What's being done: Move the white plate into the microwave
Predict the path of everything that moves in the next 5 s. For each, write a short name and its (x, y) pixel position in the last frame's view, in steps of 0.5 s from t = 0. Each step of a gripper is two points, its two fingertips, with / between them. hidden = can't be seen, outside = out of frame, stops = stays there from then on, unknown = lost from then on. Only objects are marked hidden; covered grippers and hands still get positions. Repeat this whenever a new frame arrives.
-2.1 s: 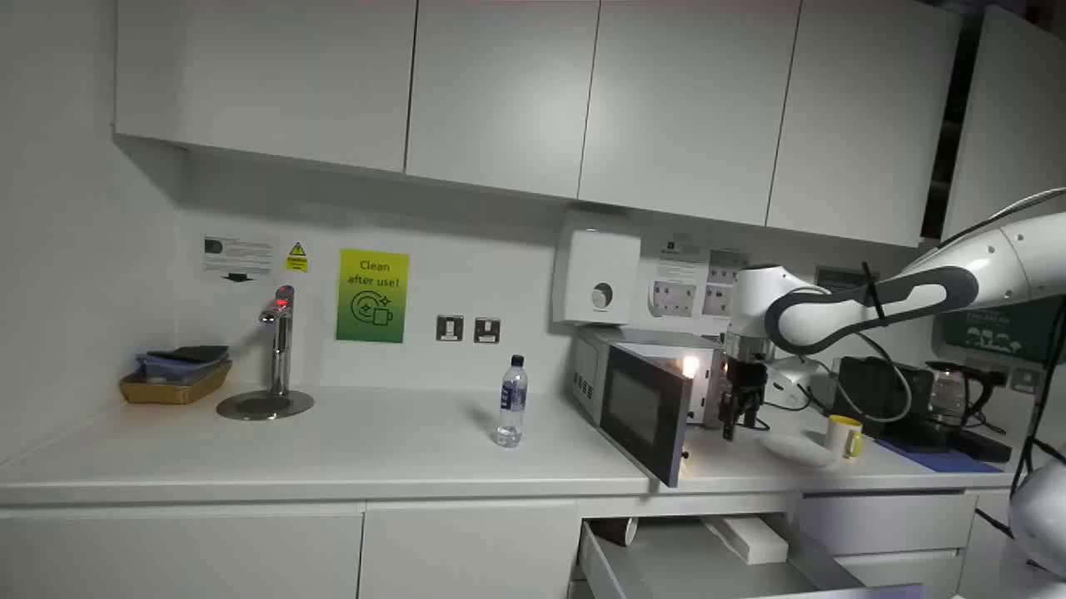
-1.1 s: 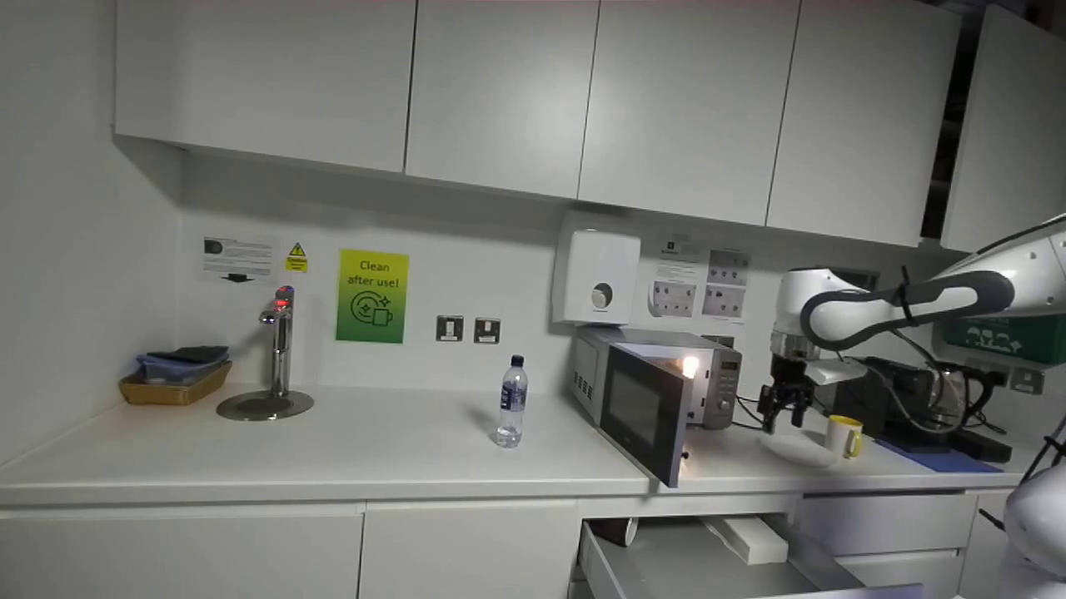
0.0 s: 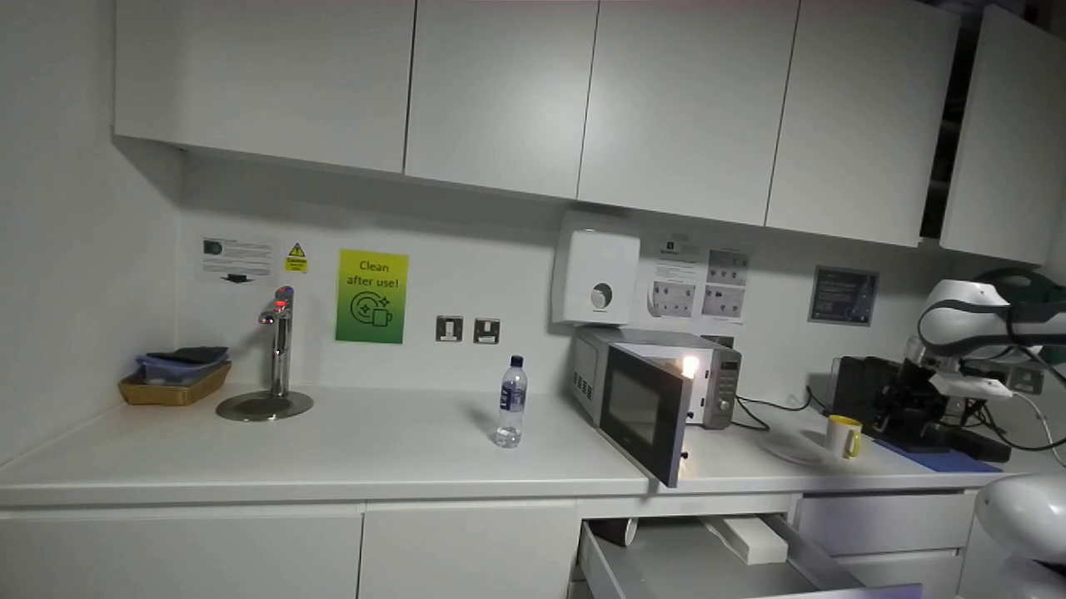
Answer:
gripper: (914, 433)/(879, 430) (908, 431)/(875, 426) (891, 431)/(855, 423) (889, 431)/(854, 423) (901, 430)/(864, 421) (888, 429)/(851, 418) (862, 435)/(829, 417) (862, 444)/(831, 424) (863, 452)/(833, 431) stops

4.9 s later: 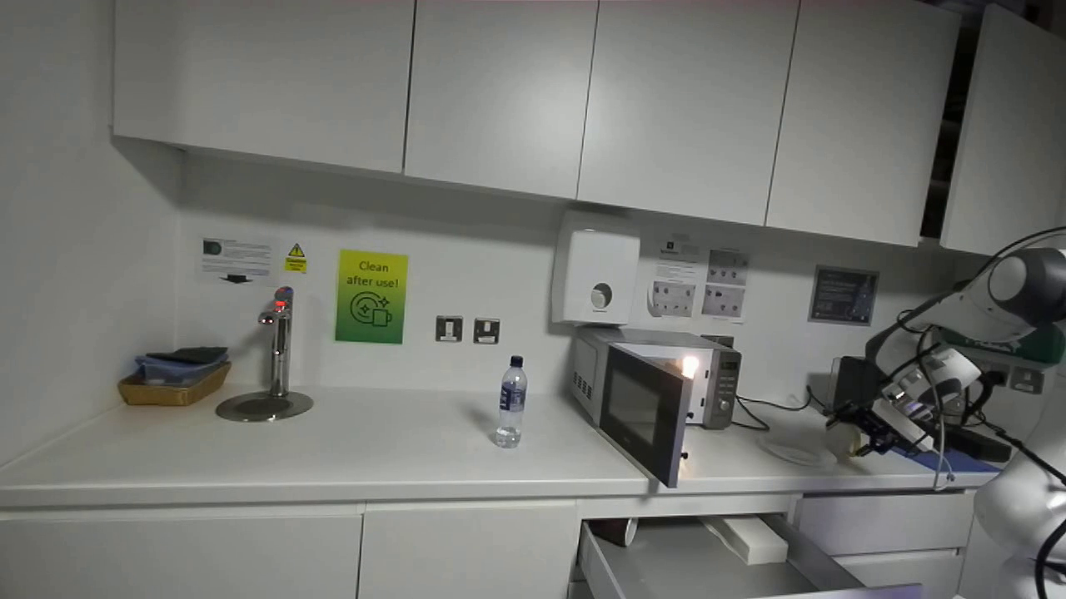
white plate: (798, 448) (798, 448) (798, 448) (798, 448) (798, 448) (797, 448) (793, 448) (790, 448) (782, 446) (773, 440) (750, 419)
gripper: (857, 454)/(829, 430) (860, 460)/(831, 436) (859, 469)/(830, 445) (852, 466)/(826, 440) (852, 469)/(827, 443) (845, 466)/(822, 440) (837, 465)/(815, 439) (826, 463)/(812, 445) (818, 459)/(816, 456) (810, 448)/(810, 447) (782, 424)/(781, 423)

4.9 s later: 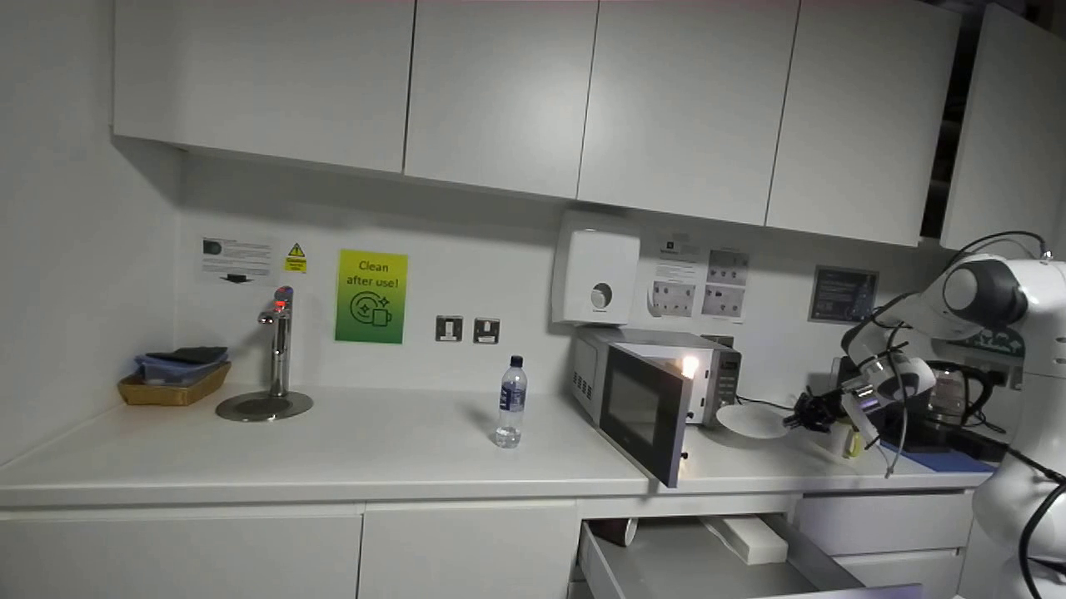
white plate: (753, 421) (734, 408) (718, 402) (708, 404) (704, 406) (701, 409) (699, 411) (694, 411) (680, 409) (674, 409) (670, 408)
gripper: (785, 427)/(785, 426) (762, 410)/(762, 409) (750, 407)/(749, 406) (738, 405)/(738, 404) (734, 404)/(733, 403) (734, 408)/(733, 407) (734, 411)/(733, 410) (724, 412)/(723, 411) (709, 410)/(708, 409) (702, 407)/(702, 406) (697, 406)/(697, 404)

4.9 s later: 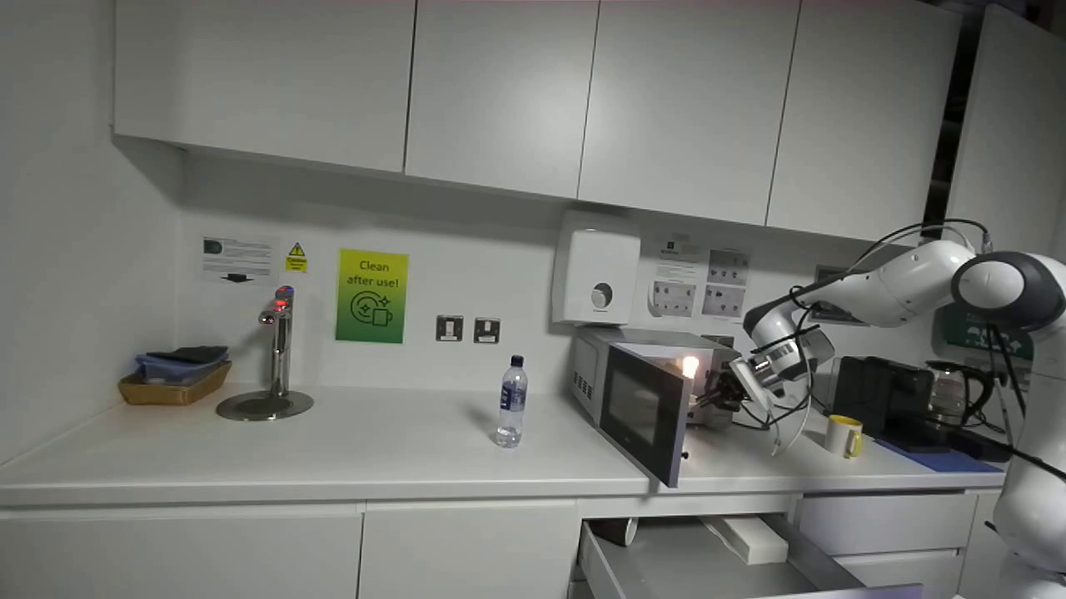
gripper: (698, 406)/(697, 404) (695, 411)/(694, 410) (686, 405)/(686, 404) (684, 400)/(683, 399) (684, 402)/(684, 401) (684, 412)/(683, 411) (684, 405)/(683, 404) (683, 397)/(682, 395) stops

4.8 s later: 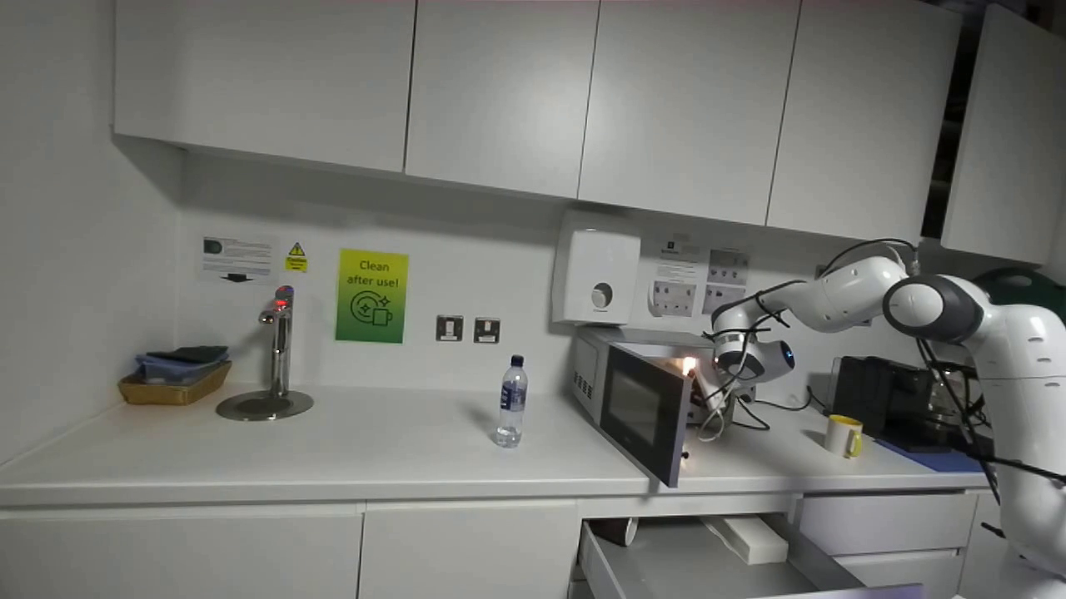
gripper: (678, 398)/(678, 397) (671, 400)/(671, 399) (668, 398)/(667, 397) (665, 398)/(664, 397) (660, 399)/(660, 398) (656, 400)/(656, 399) (657, 400)/(657, 399) (657, 403)/(656, 402) (655, 403)/(655, 402) (655, 404)/(653, 400) (655, 405)/(647, 385)

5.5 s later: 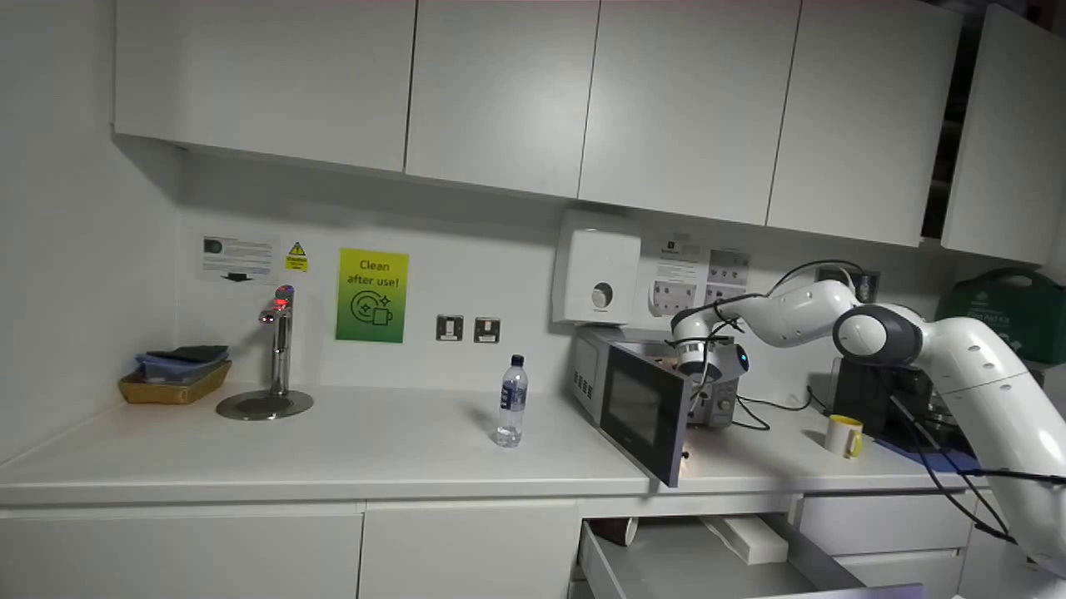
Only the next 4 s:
gripper: (648, 404)/(637, 378) (653, 406)/(640, 380) (662, 408)/(647, 382) (676, 405)/(659, 379) (696, 403)/(676, 378) (727, 402)/(706, 376) (760, 407)/(736, 381) (786, 432)/(758, 407) (796, 444)/(764, 423)

